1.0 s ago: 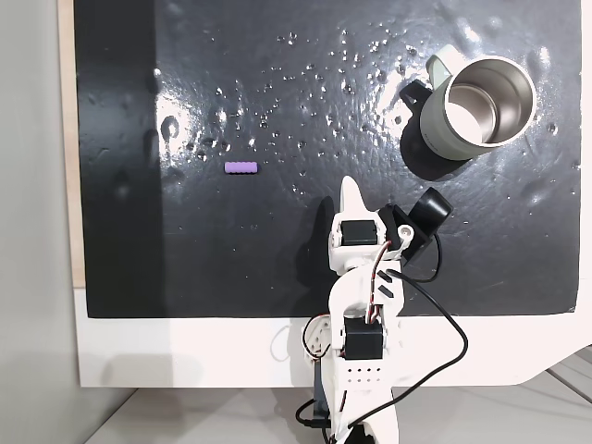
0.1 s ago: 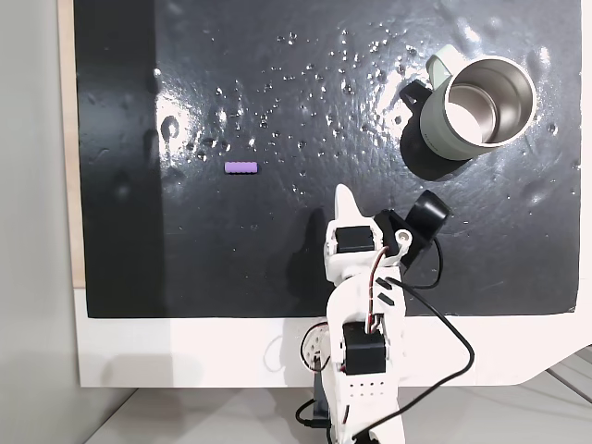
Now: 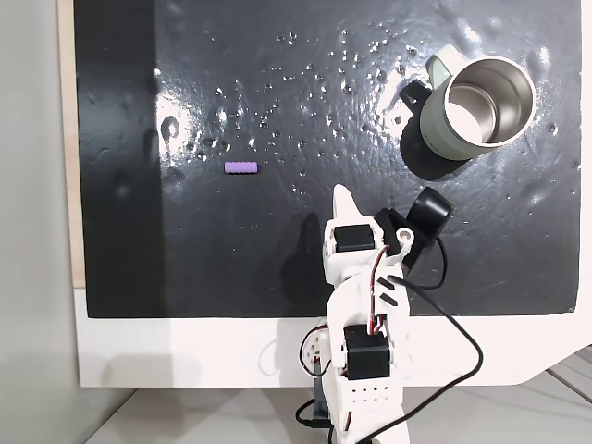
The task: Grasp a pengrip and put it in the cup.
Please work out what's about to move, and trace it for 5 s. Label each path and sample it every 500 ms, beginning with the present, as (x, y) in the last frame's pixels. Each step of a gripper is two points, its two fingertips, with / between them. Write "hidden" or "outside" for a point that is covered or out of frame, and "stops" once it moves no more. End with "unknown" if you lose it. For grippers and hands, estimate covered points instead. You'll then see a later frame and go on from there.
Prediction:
purple pen grip: (240, 167) (240, 167) (240, 167) hidden hidden hidden hidden hidden hidden hidden (404, 137)
gripper: (347, 190)/(347, 189) (309, 195)/(310, 171) (281, 175)/(282, 142) (255, 171)/(253, 137) (254, 165)/(253, 133) (247, 177)/(246, 146) (250, 181)/(249, 153) (247, 175)/(247, 173) (229, 155)/(229, 154) (254, 140)/(254, 138) (383, 137)/(383, 135)

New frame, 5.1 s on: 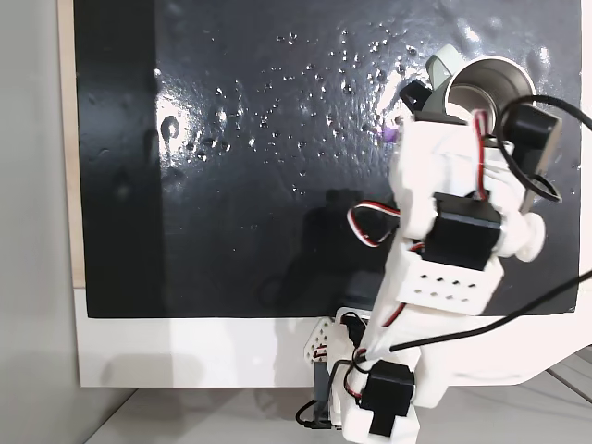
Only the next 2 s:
purple pen grip: (404, 137) (493, 125) (513, 112) (504, 103) (468, 122)
gripper: (414, 140)/(415, 138) (502, 127)/(503, 126) (522, 114)/(523, 112) (510, 108)/(521, 89) (501, 112)/(539, 51)

